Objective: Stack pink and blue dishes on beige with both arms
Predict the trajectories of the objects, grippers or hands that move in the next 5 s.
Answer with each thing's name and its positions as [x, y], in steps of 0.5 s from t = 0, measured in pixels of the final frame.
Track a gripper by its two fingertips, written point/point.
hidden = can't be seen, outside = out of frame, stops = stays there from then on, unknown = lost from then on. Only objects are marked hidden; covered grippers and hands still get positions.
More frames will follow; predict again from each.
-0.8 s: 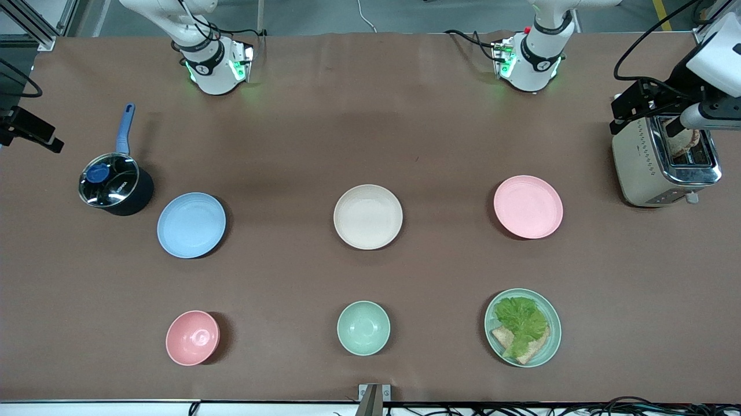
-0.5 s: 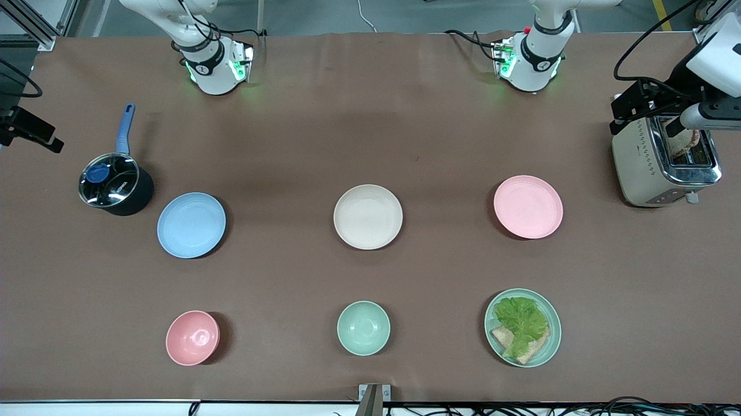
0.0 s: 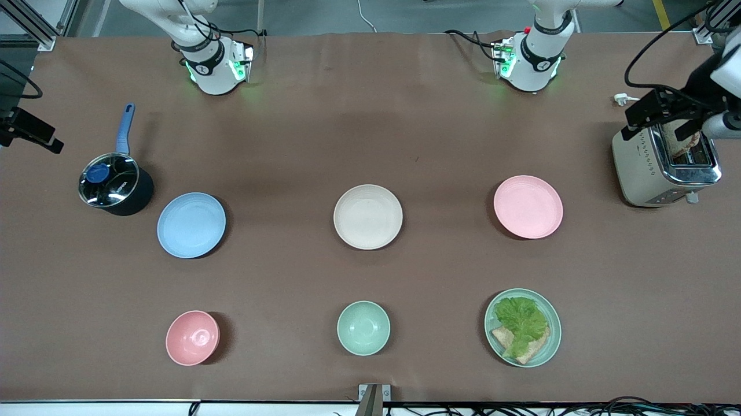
pink plate: [528, 207] [528, 207] [528, 207] [528, 207] [529, 208] [529, 209] [471, 195] [398, 185] [379, 210] [370, 215] [369, 215]
blue plate: [191, 224] [191, 224] [191, 224] [190, 224] [188, 224] [187, 223] [166, 224] [212, 227] [249, 232] [297, 226] [325, 213]
robot's left gripper: [626, 137]/[675, 137] [598, 180]/[639, 182] [569, 205]/[601, 211] [550, 210]/[577, 216] [547, 213]/[560, 216] [558, 215]/[559, 216] [509, 203]/[511, 204] [430, 190]/[432, 190] [407, 213]/[409, 213] [394, 216]/[401, 217] [399, 217]/[428, 219]
robot's right gripper: [13, 143]/[60, 149] [50, 187]/[86, 191] [108, 218]/[134, 215] [144, 224]/[164, 219] [159, 223]/[170, 221] [166, 223]/[167, 223] [132, 222]/[133, 222] [176, 220]/[177, 220] [213, 223]/[215, 223] [261, 217]/[263, 218] [292, 205]/[293, 205]

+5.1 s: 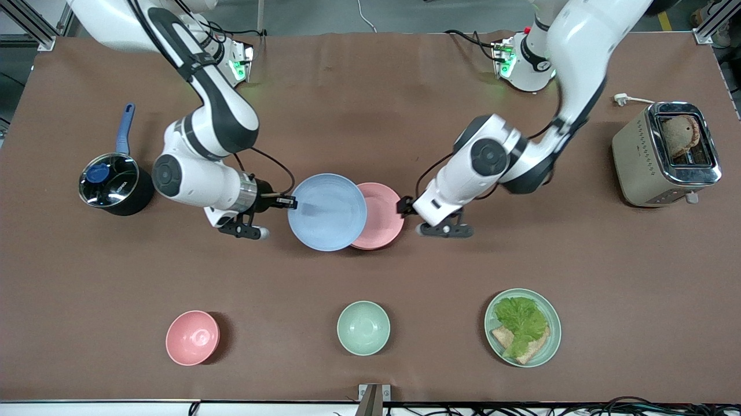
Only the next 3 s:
blue plate: [328, 211] [362, 212] [369, 210] stops
robot's left gripper: [404, 215]/[435, 217] [480, 201]/[519, 202] [558, 179]/[603, 181] [621, 142]/[671, 144] [646, 119]/[701, 121] [652, 128]/[708, 130] [654, 127]/[706, 128]
robot's right gripper: [294, 205]/[295, 205] [333, 206]/[334, 206] [339, 203]/[340, 203] [335, 201]/[341, 201] [271, 205]/[300, 208] [106, 195]/[143, 205] [35, 143]/[79, 154]

